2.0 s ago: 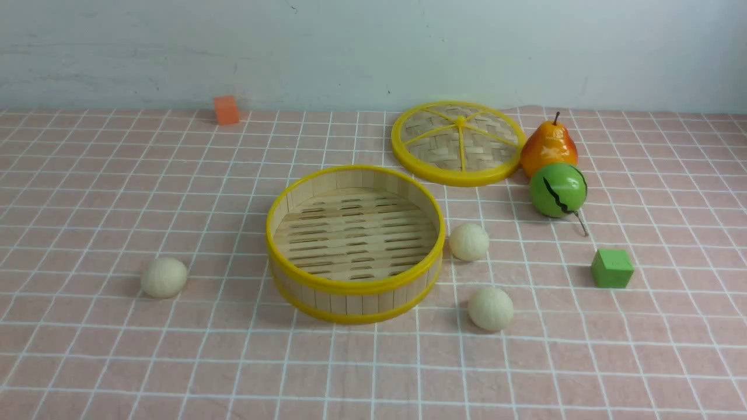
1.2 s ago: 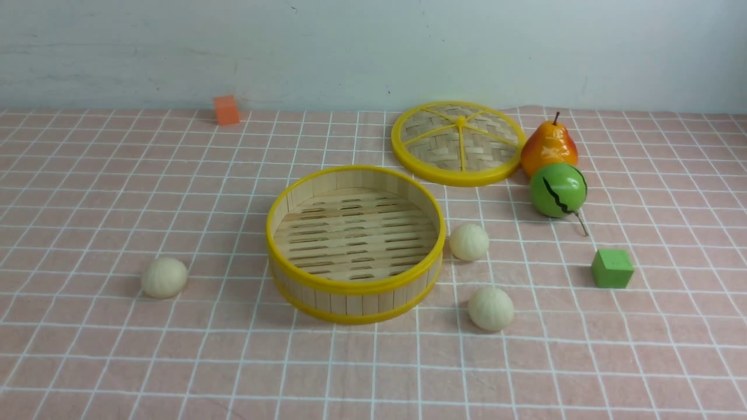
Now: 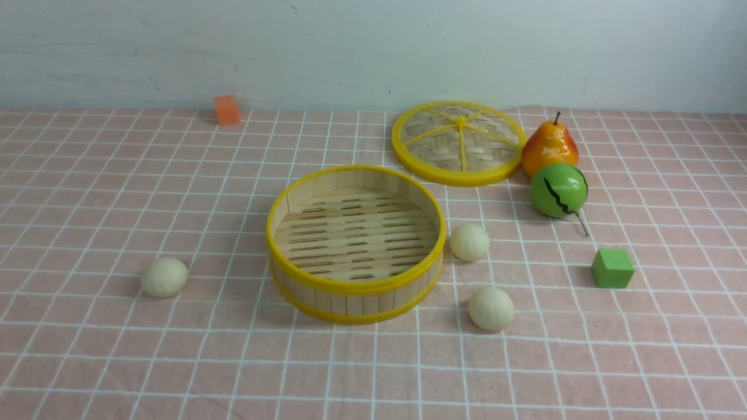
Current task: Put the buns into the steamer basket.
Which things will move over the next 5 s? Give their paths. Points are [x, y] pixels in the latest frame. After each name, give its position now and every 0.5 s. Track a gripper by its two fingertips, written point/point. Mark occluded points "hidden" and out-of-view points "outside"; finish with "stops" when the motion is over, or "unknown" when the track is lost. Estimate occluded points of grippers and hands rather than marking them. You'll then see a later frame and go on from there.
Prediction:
white bun: [163, 278] [163, 278] [163, 278] [200, 242] [236, 207] [271, 197] [303, 227] [308, 234] stops
white bun: [491, 308] [491, 308] [491, 308] [491, 308] [491, 308] [491, 308] [491, 308] [454, 277] [397, 231] [363, 211] [363, 229]
robot's left gripper: outside outside [114, 227]/[114, 227] [136, 251]/[178, 245] [167, 270]/[174, 269] [303, 201]/[305, 202] [277, 201]/[329, 205] [122, 133]/[172, 135] outside [21, 382]/[55, 382] [23, 379]/[57, 378]
robot's right gripper: outside outside outside [645, 341]/[645, 341] [637, 338]/[638, 338] [635, 327]/[637, 327] [594, 305]/[606, 303] [468, 297]/[503, 280] [473, 240]/[475, 239] [343, 235]/[352, 229] [386, 169]/[432, 145]

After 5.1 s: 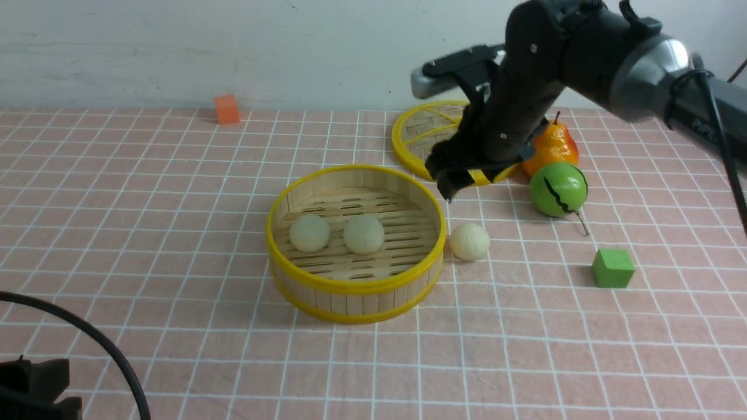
white bun: [469, 241] [473, 219] [445, 217] [402, 231] [412, 235] stops
robot's left gripper: [25, 375]/[60, 375] [29, 371]/[63, 371] [35, 361]/[69, 361] [35, 361]/[68, 361] [34, 360]/[68, 361] [34, 360]/[68, 361] [34, 360]/[68, 361] [34, 360]/[68, 361] [34, 360]/[68, 361] [34, 360]/[68, 361] [30, 369]/[64, 369]
robot's right gripper: [440, 190]/[481, 173] [473, 243]/[477, 241] [411, 175]/[413, 174] [392, 245]/[417, 226] [460, 54]/[503, 29] [650, 106]/[651, 106] [618, 393]/[618, 392] [685, 418]/[686, 417] outside outside outside

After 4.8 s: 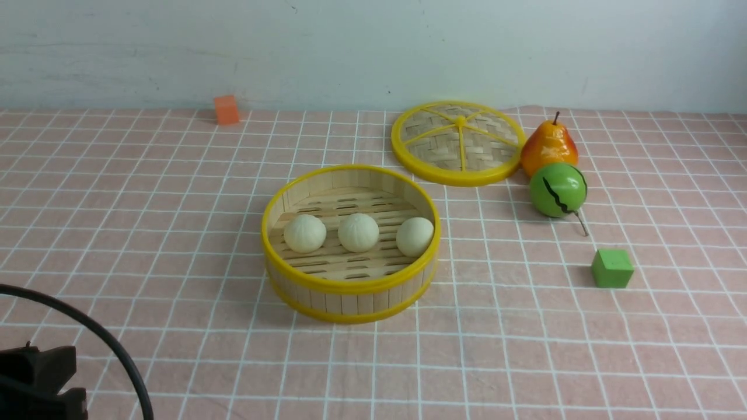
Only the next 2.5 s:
robot's left gripper: [34, 360]/[68, 361] outside/[18, 401] outside outside stops

